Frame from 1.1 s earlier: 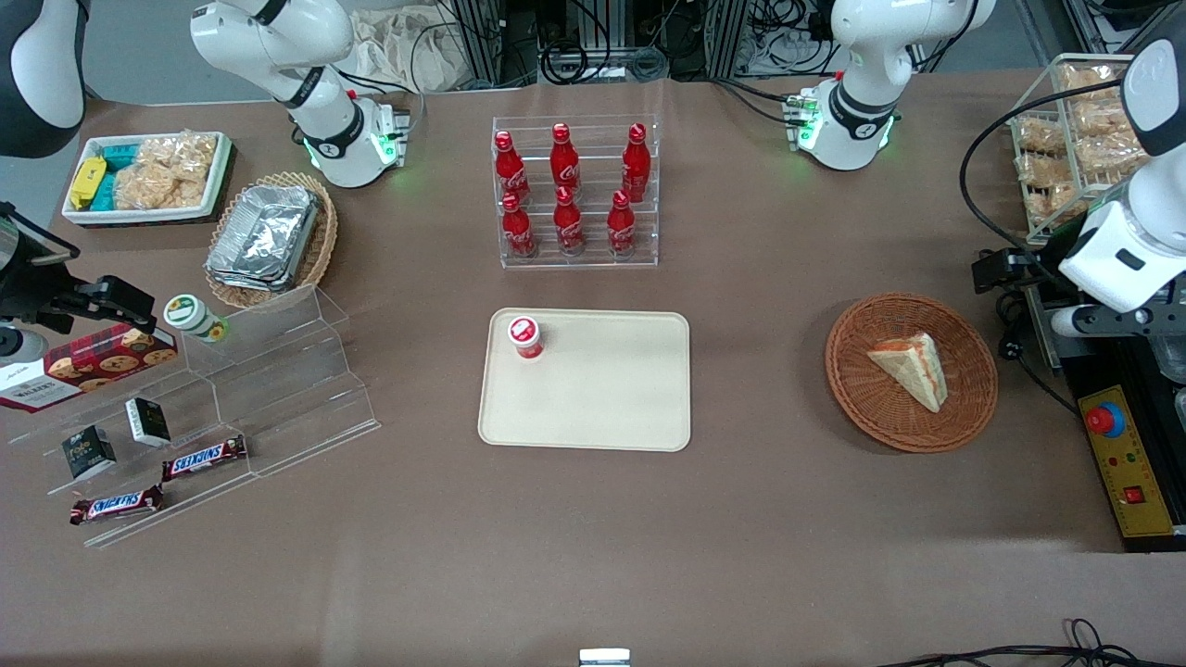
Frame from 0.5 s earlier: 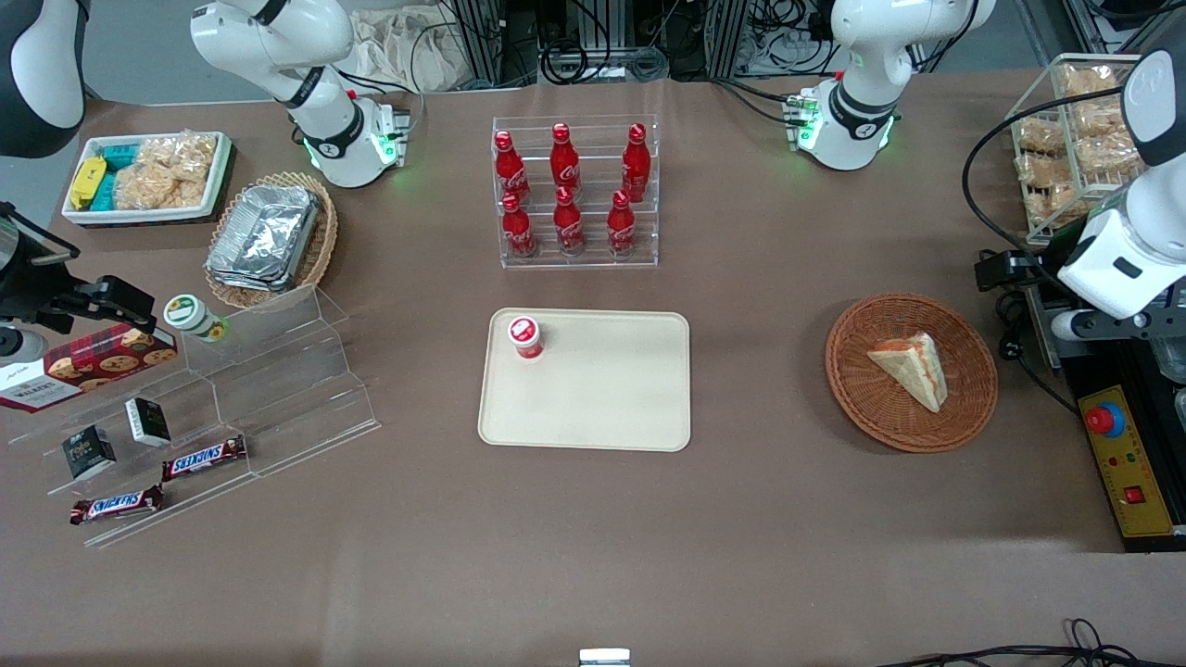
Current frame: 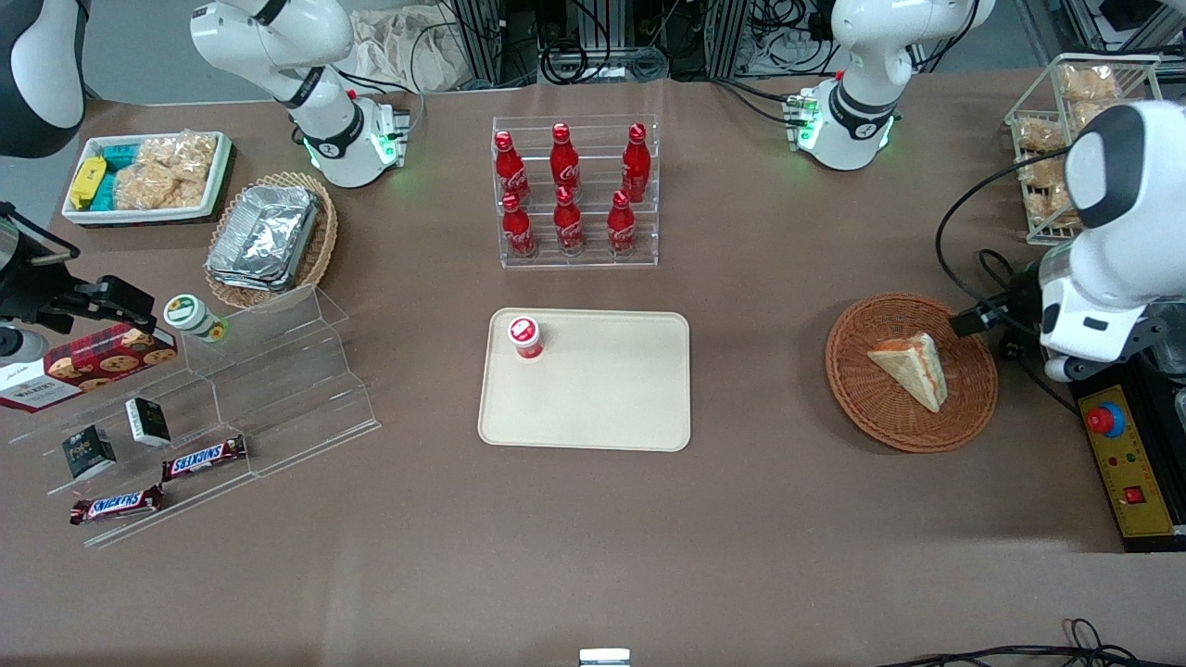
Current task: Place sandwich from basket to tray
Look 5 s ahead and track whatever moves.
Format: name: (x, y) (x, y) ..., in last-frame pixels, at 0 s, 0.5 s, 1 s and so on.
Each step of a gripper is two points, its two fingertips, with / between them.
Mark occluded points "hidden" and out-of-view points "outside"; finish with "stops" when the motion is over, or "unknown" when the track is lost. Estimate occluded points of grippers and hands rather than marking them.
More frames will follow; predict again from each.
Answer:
triangular sandwich: (912, 369) (912, 369) (912, 369) (912, 369) (924, 370) (925, 375) (838, 381) (710, 384) hidden hidden (654, 387)
gripper: (959, 332)/(1013, 304) (936, 371)/(968, 330) (912, 386)/(937, 343) (909, 379)/(935, 338) (918, 373)/(929, 356) (950, 373)/(958, 364) (829, 362)/(840, 355) (675, 362)/(686, 360) (652, 376)/(663, 375) (649, 388)/(687, 384) (715, 378)/(774, 362)

